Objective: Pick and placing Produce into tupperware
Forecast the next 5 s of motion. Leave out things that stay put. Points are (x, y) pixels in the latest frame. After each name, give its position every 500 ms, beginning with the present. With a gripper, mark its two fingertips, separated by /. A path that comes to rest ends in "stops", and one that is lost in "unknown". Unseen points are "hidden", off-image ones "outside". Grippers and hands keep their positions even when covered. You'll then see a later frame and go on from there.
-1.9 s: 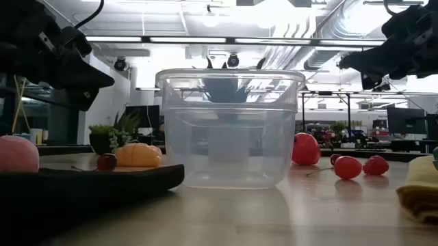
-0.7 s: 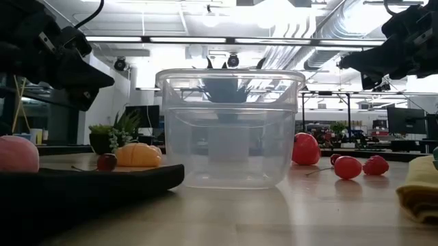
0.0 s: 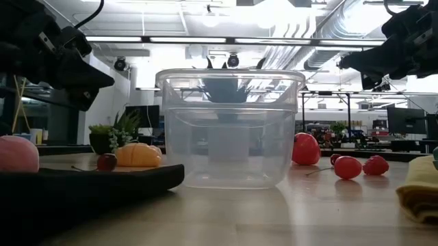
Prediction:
robot's right gripper: (342, 63)/(342, 63) (342, 63)/(342, 63) (342, 63)/(342, 63) (342, 62)/(342, 62) (343, 43)/(343, 43) (336, 49)/(336, 49) (347, 10)/(347, 10) (363, 22)/(363, 22) (392, 71)/(394, 73) (422, 103)/(434, 112) (425, 139)/(432, 141)

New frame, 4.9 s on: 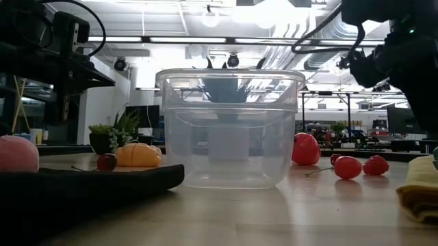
dark cherry: hidden hidden hidden hidden hidden hidden hidden hidden hidden (404, 131) (361, 93)
robot's right gripper: (426, 134)/(434, 136) (434, 155)/outside (434, 158)/outside (431, 159)/outside (437, 159)/outside (430, 159)/outside outside outside outside (421, 158)/(427, 159) (357, 94)/(362, 98)

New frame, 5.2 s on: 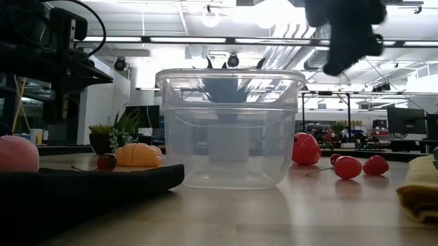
dark cherry: (333, 68) (287, 20) (256, 25) (231, 49) (234, 81) (236, 92) (237, 95) (238, 152) (234, 161) stops
robot's right gripper: (328, 68)/(332, 75) (282, 14)/(284, 29) (254, 21)/(256, 36) (227, 47)/(229, 58) (228, 78)/(230, 87) (235, 96)/(237, 103) (235, 95)/(236, 103) (233, 97)/(236, 104) (248, 66)/(249, 73) (271, 25)/(272, 30) outside

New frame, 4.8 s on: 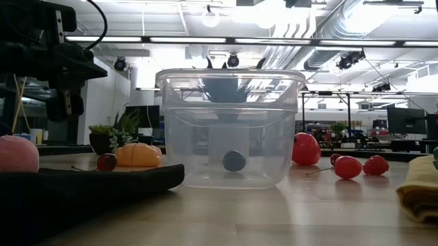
robot's left gripper: (107, 76)/(107, 76) (107, 76)/(107, 76) (110, 79)/(110, 79) (112, 81)/(112, 80) (114, 84)/(114, 84) stops
robot's right gripper: (287, 2)/(289, 8) (325, 13)/(328, 20) (356, 55)/(358, 67) (387, 102)/(385, 110) (397, 111)/(391, 118) (395, 127)/(379, 130) (389, 141)/(371, 142) (377, 162)/(362, 161) (377, 162)/(362, 163) (379, 169)/(363, 169) (379, 170)/(367, 170)

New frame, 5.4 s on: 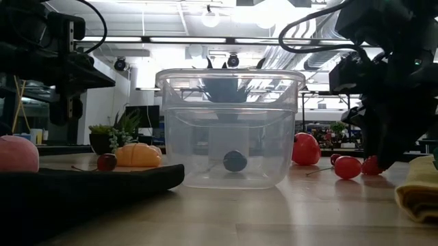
red raspberry: (373, 165) (354, 135) (336, 93) (340, 25) hidden hidden hidden hidden (218, 13) (222, 53) (228, 89)
robot's left gripper: (115, 85)/(115, 85) (115, 85)/(115, 85) (114, 85)/(114, 85) (114, 85)/(114, 85) (114, 85)/(114, 85) (114, 85)/(114, 85) (113, 84)/(113, 83) (113, 83)/(113, 83) (108, 77)/(108, 77) (105, 74)/(105, 74) (103, 73)/(103, 73)
robot's right gripper: (377, 170)/(368, 170) (356, 138)/(349, 139) (339, 98)/(333, 100) (343, 22)/(338, 30) outside outside outside outside outside/(222, 8) (223, 53)/(225, 61) (227, 89)/(230, 96)

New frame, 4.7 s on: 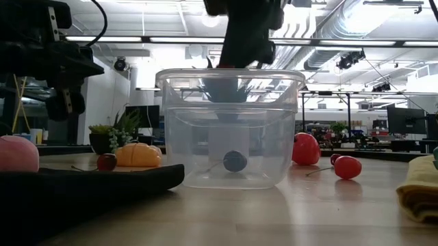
dark cherry: (235, 161) (235, 161) (240, 161) (246, 161) (252, 161) (255, 161) stops
red raspberry: (226, 72) (230, 100) (218, 128) (206, 156) (199, 162) (196, 162) stops
robot's left gripper: (103, 73)/(103, 73) (103, 73)/(103, 73) (102, 73)/(102, 72) (102, 73)/(102, 72) (102, 72)/(102, 72) (101, 72)/(101, 72) (102, 72)/(102, 72) (105, 75)/(105, 74) (108, 77)/(108, 77) (110, 80)/(110, 80) (111, 87)/(111, 87)
robot's right gripper: (224, 69)/(227, 77) (228, 101)/(232, 107) (231, 116)/(235, 121) (229, 116)/(236, 122) (213, 85)/(220, 94) (265, 47)/(267, 56) (320, 75)/(318, 81) (370, 89)/(368, 99) (366, 91)/(362, 102) (352, 109)/(342, 115) (353, 127)/(337, 134)

